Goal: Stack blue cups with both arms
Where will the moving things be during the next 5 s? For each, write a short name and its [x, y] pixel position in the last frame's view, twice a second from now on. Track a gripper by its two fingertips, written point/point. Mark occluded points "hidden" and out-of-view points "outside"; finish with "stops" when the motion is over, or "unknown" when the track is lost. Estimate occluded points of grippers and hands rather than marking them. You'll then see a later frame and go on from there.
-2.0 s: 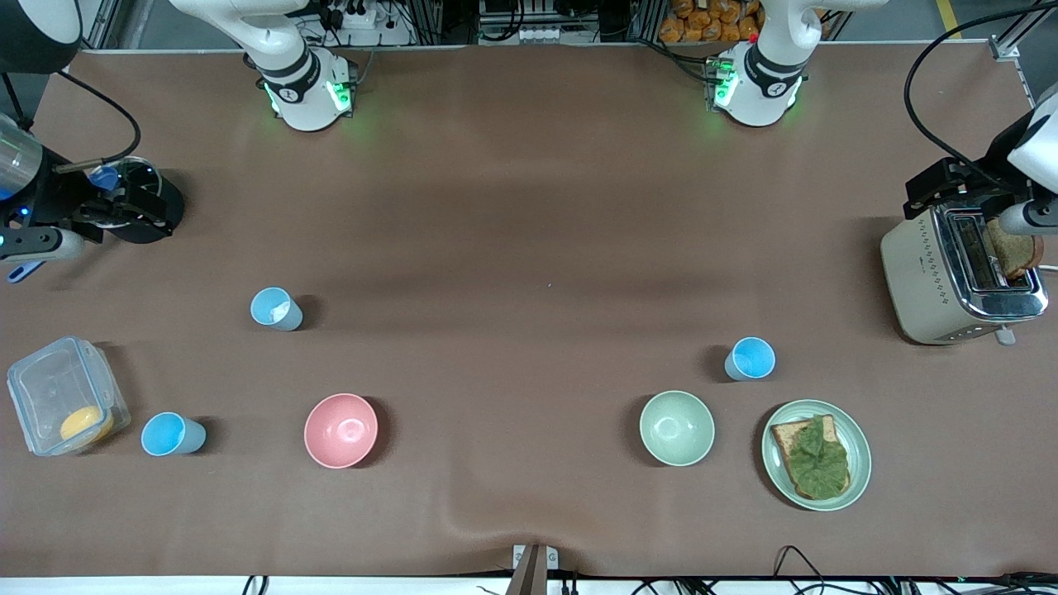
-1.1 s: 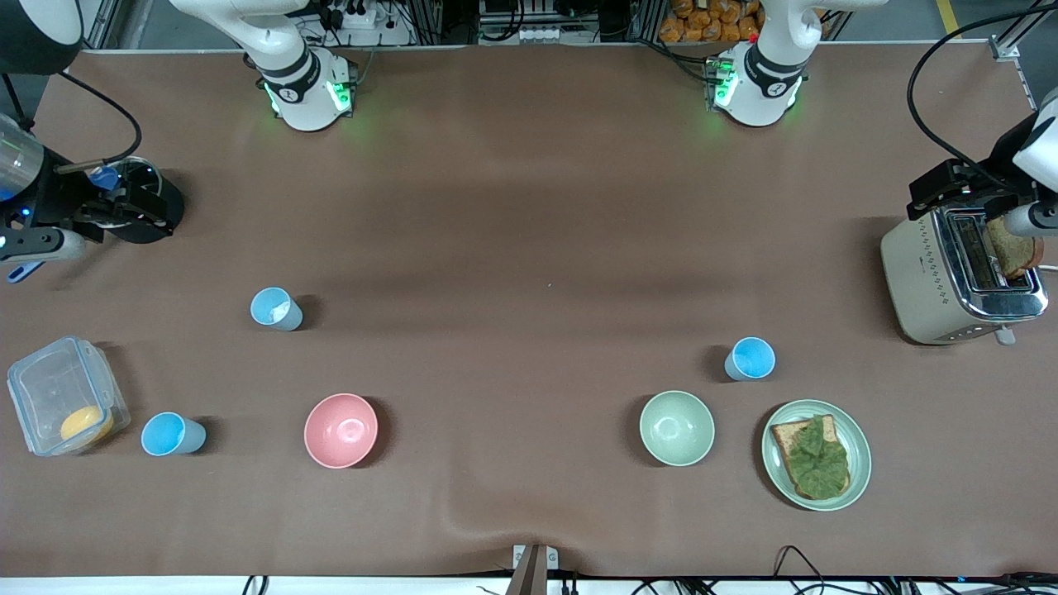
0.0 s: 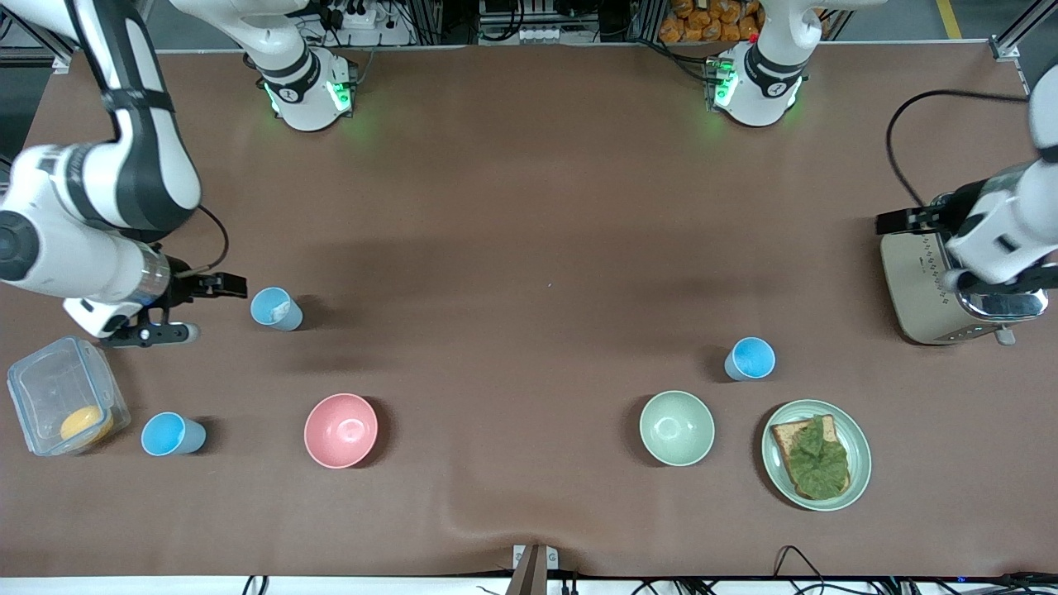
light blue cup: [276, 309] [276, 309] [276, 309] [277, 309] [314, 299] [351, 289] [395, 281] [468, 280] [524, 279] stops
bright blue cup: [749, 359] [749, 359] [749, 359] [749, 359] [749, 360] [749, 362] [749, 364] [748, 368] [747, 371] [751, 371] [720, 341]
robot's left gripper: [879, 229]/[941, 224] [834, 231]/[890, 228] [806, 249]/[857, 248] [791, 307]/[840, 306] [768, 353]/[815, 345] [770, 360]/[817, 351] [760, 364]/[804, 353] [756, 367]/[777, 359] [761, 367]/[763, 367] [772, 371]/[773, 371] [739, 335]/[740, 335]
robot's right gripper: [192, 295]/[242, 291] [210, 310]/[254, 307] [231, 310]/[272, 306] [249, 310]/[263, 309] [253, 308]/[254, 308] [278, 296]/[280, 295] [390, 280]/[392, 279] [488, 267]/[490, 267] [502, 274]/[515, 276] [448, 268]/[492, 277] [303, 284]/[352, 283]

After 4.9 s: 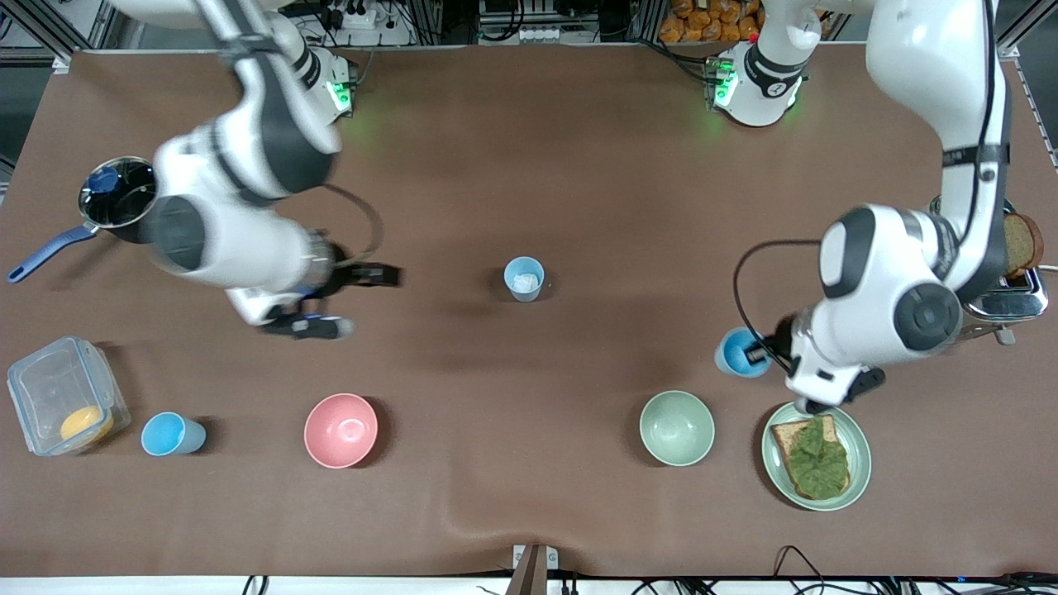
bright blue cup: [742, 352] [653, 306] [564, 260] [532, 260] [523, 263] [521, 269] stops
robot's left gripper: [754, 346]/[755, 345] [673, 294]/[675, 293] [577, 252]/[579, 251] [548, 251]/[549, 250] [540, 254]/[542, 254] [535, 256]/[538, 255] [521, 265]/[555, 251] [585, 301]/[628, 278] [718, 295]/[769, 276] [822, 228]/[884, 225] [886, 199]/[957, 197]
robot's right gripper: [345, 278]/[394, 281] [172, 264]/[226, 256] [152, 263]/[212, 256] [128, 254]/[187, 249] [115, 232]/[178, 227] [122, 228]/[184, 222] [122, 228]/[185, 222] [123, 229]/[186, 222] [112, 233]/[178, 226] [106, 240]/[171, 233] [104, 245]/[169, 240]

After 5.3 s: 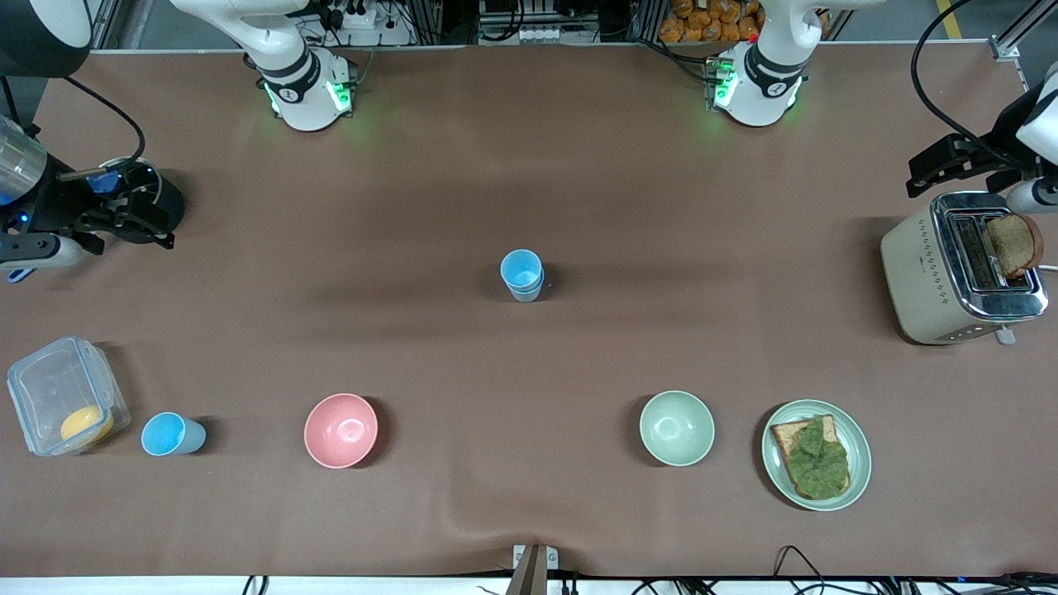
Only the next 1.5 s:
robot's left gripper: [911, 192]/[984, 188] [872, 185]/[945, 187] [894, 188]/[967, 187] [910, 195]/[982, 196]

